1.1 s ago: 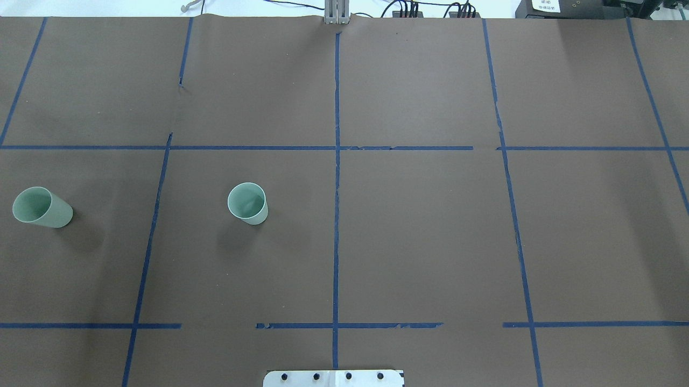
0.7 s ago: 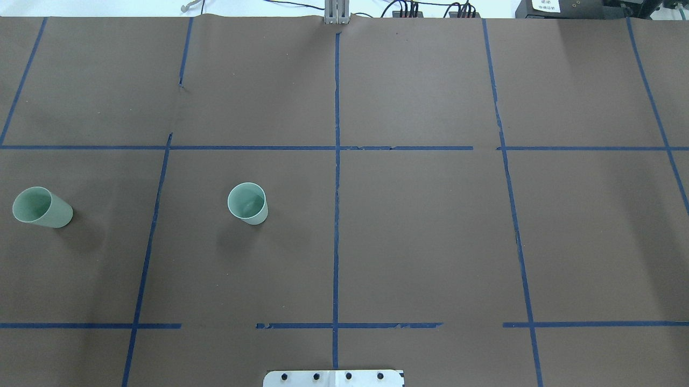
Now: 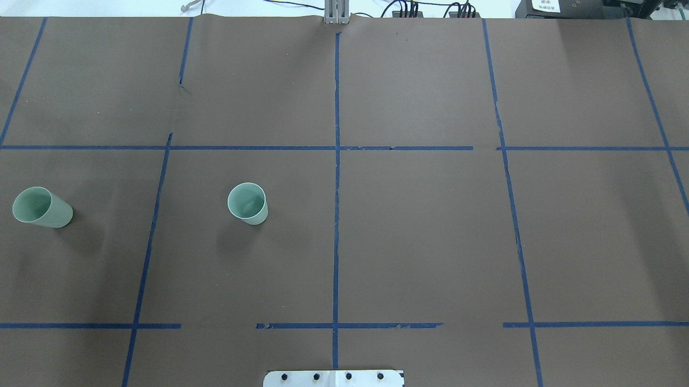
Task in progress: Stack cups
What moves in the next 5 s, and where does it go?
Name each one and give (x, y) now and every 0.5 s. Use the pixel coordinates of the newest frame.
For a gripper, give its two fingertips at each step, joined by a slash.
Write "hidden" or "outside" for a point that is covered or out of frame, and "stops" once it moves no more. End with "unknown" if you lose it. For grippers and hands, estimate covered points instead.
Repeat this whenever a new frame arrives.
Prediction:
mint green cup: (42, 207) (42, 207) (42, 207) (44, 207) (55, 195) (71, 174) (155, 153) (206, 164) (228, 177) (240, 190) (245, 200)
black robot gripper: outside outside (28, 196)/(16, 199) (30, 201)/(22, 204) (39, 192)/(32, 194) (53, 173)/(47, 176) (136, 155)/(130, 158) (189, 168)/(184, 171) (211, 182)/(206, 185) (222, 189)/(213, 194) (229, 185)/(200, 197)

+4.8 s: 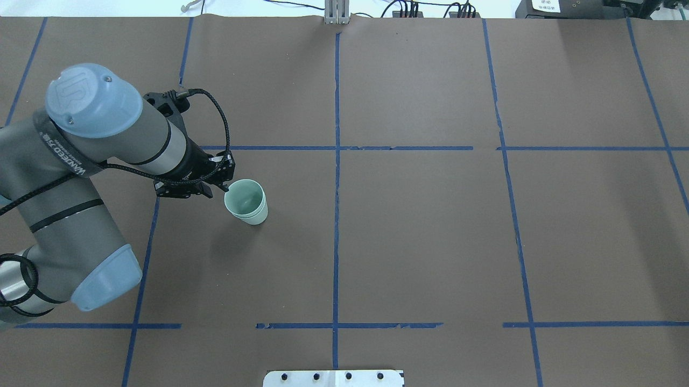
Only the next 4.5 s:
black robot gripper: (227, 189)/(211, 197) (232, 181)/(186, 198) (133, 166)/(111, 174) outside outside outside outside outside outside outside

